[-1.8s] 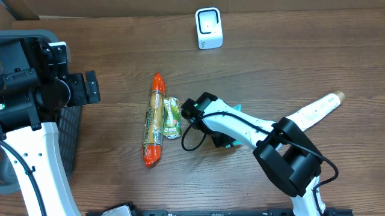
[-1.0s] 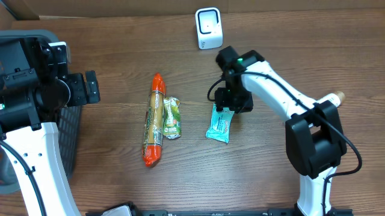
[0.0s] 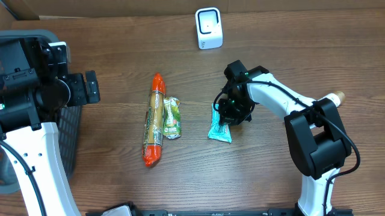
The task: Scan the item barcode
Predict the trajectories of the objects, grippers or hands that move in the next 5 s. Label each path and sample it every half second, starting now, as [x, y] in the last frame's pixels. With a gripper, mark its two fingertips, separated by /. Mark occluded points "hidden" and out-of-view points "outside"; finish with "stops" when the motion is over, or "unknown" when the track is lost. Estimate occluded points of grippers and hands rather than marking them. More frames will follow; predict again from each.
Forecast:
teal wipes packet: [221, 123] hidden hidden hidden hidden [229, 138] [229, 138] [229, 138] [229, 138] [229, 138] [230, 131]
robot's right gripper: [223, 126]/[223, 126] [271, 126]/[272, 126] [277, 129]/[279, 128] [249, 138]/[262, 131] [233, 136]/[248, 129] [202, 142]/[217, 136] [223, 121]/[237, 119] [223, 143]/[234, 140] [219, 134]/[227, 132] [211, 142]/[222, 139] [224, 157]/[236, 154]

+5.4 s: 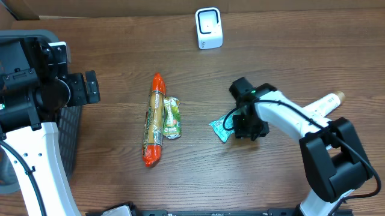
teal wipes packet: [232, 124] [232, 124] [232, 124] [230, 125] [226, 126] [230, 117] [239, 101] [244, 99] [238, 73] [226, 29] [226, 8]
robot's right gripper: [239, 139]/[251, 137] [240, 101]/[257, 99] [234, 114]/[249, 111] [231, 121]/[242, 119] [230, 123]/[231, 123] [243, 93]/[243, 93] [248, 94]/[248, 94] [254, 96]/[254, 96] [253, 72]/[253, 72] [225, 19]/[225, 19] [222, 11]/[222, 11]

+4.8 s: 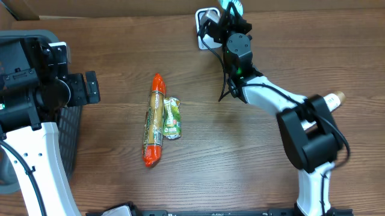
teal wipes packet: [231, 8] [219, 8] [210, 15] [209, 17] [209, 22] [248, 69] [293, 84] [296, 89] stops
robot's right gripper: [228, 8]/[228, 8] [218, 8]/[218, 8] [209, 14]/[209, 14] [208, 15]/[208, 15] [207, 22]/[207, 22] [250, 65]/[250, 65] [304, 81]/[304, 81] [310, 90]/[322, 92] [285, 75]/[299, 79] [182, 93]/[199, 90] [167, 112]/[186, 110]

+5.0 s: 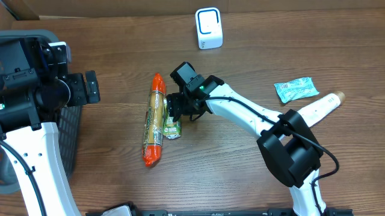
green snack pouch: [172, 118] [173, 119] [201, 115] [224, 114] [222, 120] [208, 121] [199, 127] [199, 127] [209, 126] [230, 118] [237, 113]
robot's right gripper: [167, 112]/[186, 110] [168, 117]/[178, 116] [192, 120]/[196, 120] [226, 110]/[227, 110] [225, 116]/[225, 115] [196, 122]/[209, 117] [189, 118]/[206, 112] [195, 140]/[211, 132] [205, 137]/[205, 137] [240, 120]/[240, 120] [240, 127]/[248, 122]

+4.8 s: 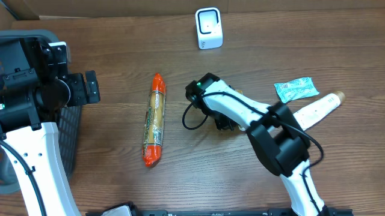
green snack pouch: [239, 110] [234, 116] [227, 121] [227, 121] [227, 121] [227, 121] [226, 120] [222, 123] [220, 125] hidden [222, 104]
robot's right gripper: [243, 124]/[247, 122] [227, 137]/[237, 129] [217, 128]/[228, 121] [228, 100]/[247, 97] [217, 105]/[233, 101] [220, 115]/[233, 111] [221, 114]/[226, 112] [204, 128]/[215, 118] [202, 135]/[215, 126] [212, 153]/[224, 146] [229, 121]/[243, 115]

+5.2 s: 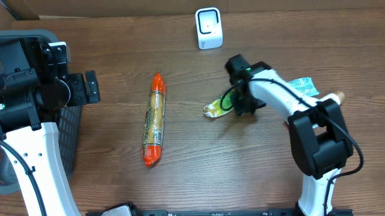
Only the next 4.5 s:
green snack pouch: [222, 104] [222, 104] [222, 104] [222, 104] [221, 106] [225, 109] [235, 112] stops
robot's right gripper: [240, 112]/[254, 107] [218, 100]/[233, 101] [207, 98]/[229, 111] [202, 103]/[222, 115] [211, 111]/[212, 111] [225, 118]/[225, 118] [240, 126]/[241, 126] [199, 141]/[213, 125] [204, 108]/[224, 100] [231, 109]/[254, 108]

